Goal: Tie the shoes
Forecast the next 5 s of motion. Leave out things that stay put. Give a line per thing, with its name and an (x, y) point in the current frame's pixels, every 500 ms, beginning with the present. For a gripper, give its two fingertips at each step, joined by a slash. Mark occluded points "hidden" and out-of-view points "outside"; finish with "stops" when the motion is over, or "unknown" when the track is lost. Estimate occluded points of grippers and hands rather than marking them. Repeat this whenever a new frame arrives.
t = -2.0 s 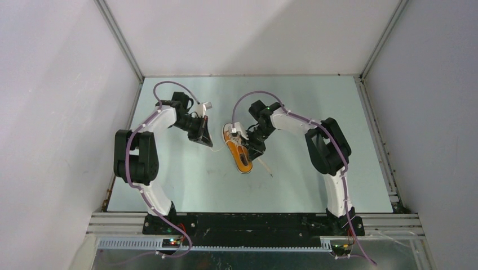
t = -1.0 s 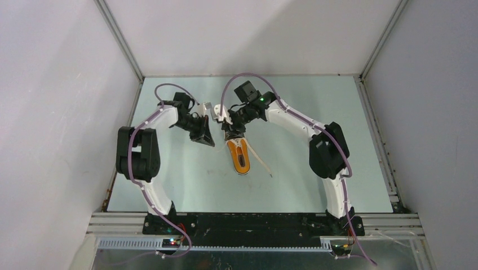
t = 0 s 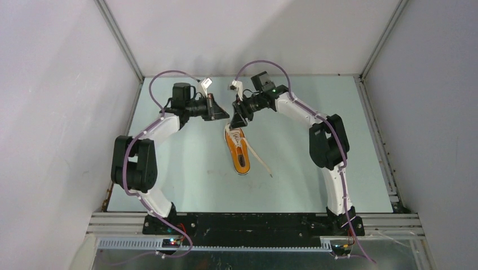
robot's left gripper: (229, 116)/(229, 116) (226, 114)/(226, 114) (221, 119)/(221, 119) (199, 128)/(205, 130) (225, 122)/(228, 131) (229, 128)/(229, 132) (232, 133)/(232, 133) (236, 131)/(239, 140) (225, 127)/(231, 134) (236, 125)/(241, 133) (239, 127)/(241, 134)
robot's right gripper: (230, 128)/(232, 122) (224, 131)/(226, 128) (226, 130)/(226, 130) (231, 131)/(231, 131) (231, 129)/(231, 129) (231, 127)/(231, 127) (233, 124)/(233, 124) stops

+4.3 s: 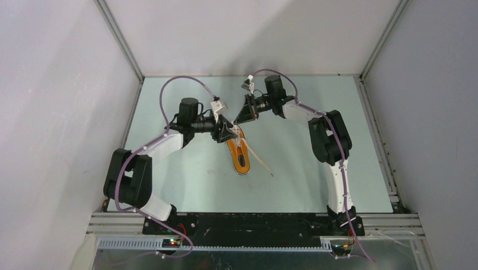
robot's left gripper: (233, 127)/(237, 135) (238, 125)/(242, 131) (240, 132)/(242, 136) (239, 137)/(241, 139) (238, 135)/(240, 137) (234, 129)/(239, 133) (237, 133)/(240, 135) (239, 137)/(240, 138) stops
robot's right gripper: (234, 123)/(234, 123) (235, 123)/(235, 123) (236, 122)/(236, 122) (236, 122)/(236, 122) (237, 122)/(237, 122) (237, 122)/(237, 122) (237, 122)/(237, 122) (237, 122)/(237, 122) (237, 122)/(237, 122) (243, 123)/(245, 124) (266, 148)/(269, 144)

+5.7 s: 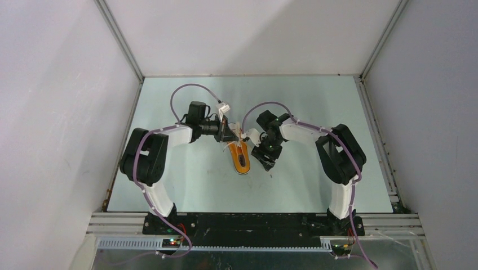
robot's left gripper: (238, 139)/(238, 139) (238, 139)/(238, 139) (238, 138)/(238, 138) (236, 142)/(236, 142) (236, 141)/(236, 141) (236, 141)/(236, 141) (237, 143)/(237, 143) (235, 149)/(235, 149) (235, 145)/(235, 145) (234, 148)/(234, 148) (233, 149)/(233, 149)
robot's right gripper: (267, 170)/(271, 161) (269, 161)/(269, 161) (271, 122)/(271, 122) (252, 111)/(252, 111) (246, 122)/(246, 122) (242, 141)/(242, 141) (255, 167)/(255, 167) (260, 164)/(259, 162) (247, 136)/(248, 133) (238, 140)/(239, 138) (235, 145)/(235, 143)

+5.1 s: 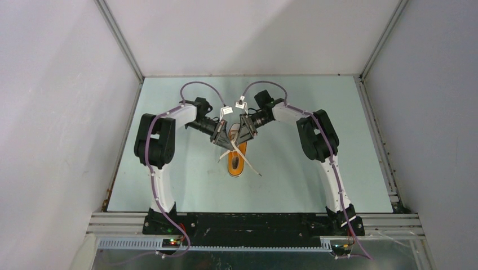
robot's left gripper: (233, 149)/(233, 149) (234, 150)/(234, 150) (233, 149)/(233, 149) (233, 148)/(233, 148) (233, 146)/(233, 146) (233, 146)/(233, 146) (231, 141)/(233, 143) (234, 139)/(236, 140) (235, 143)/(237, 144) stops

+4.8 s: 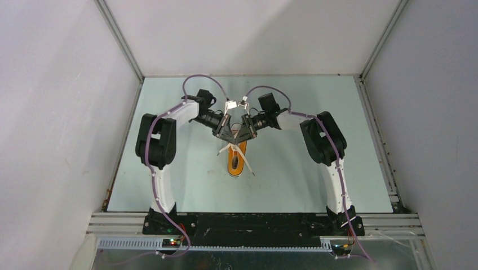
robot's right gripper: (235, 143)/(235, 143) (236, 142)/(236, 142) (237, 142)/(237, 142) (237, 143)/(237, 143) (236, 140)/(236, 140) (236, 141)/(236, 141) (248, 137)/(250, 137) (244, 139)/(245, 138) (239, 140)/(241, 140) stops

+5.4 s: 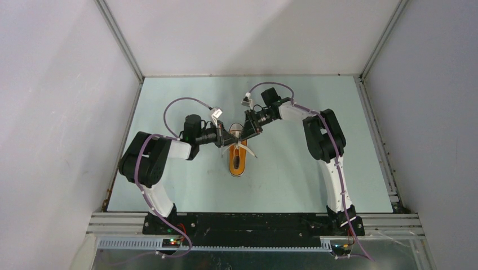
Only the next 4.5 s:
robot's left gripper: (239, 139)/(239, 139) (238, 139)/(238, 139) (238, 139)/(238, 139) (238, 138)/(238, 138) (233, 136)/(236, 138) (239, 121)/(244, 124) (242, 128)/(242, 128) (237, 133)/(237, 133) (244, 136)/(244, 136) (244, 137)/(244, 137)
robot's right gripper: (239, 140)/(241, 140) (240, 143)/(241, 143) (238, 144)/(239, 144) (238, 142)/(238, 142) (243, 142)/(243, 142) (241, 137)/(241, 137) (242, 137)/(242, 137) (246, 135)/(246, 135) (250, 142)/(251, 143) (257, 144)/(258, 144)

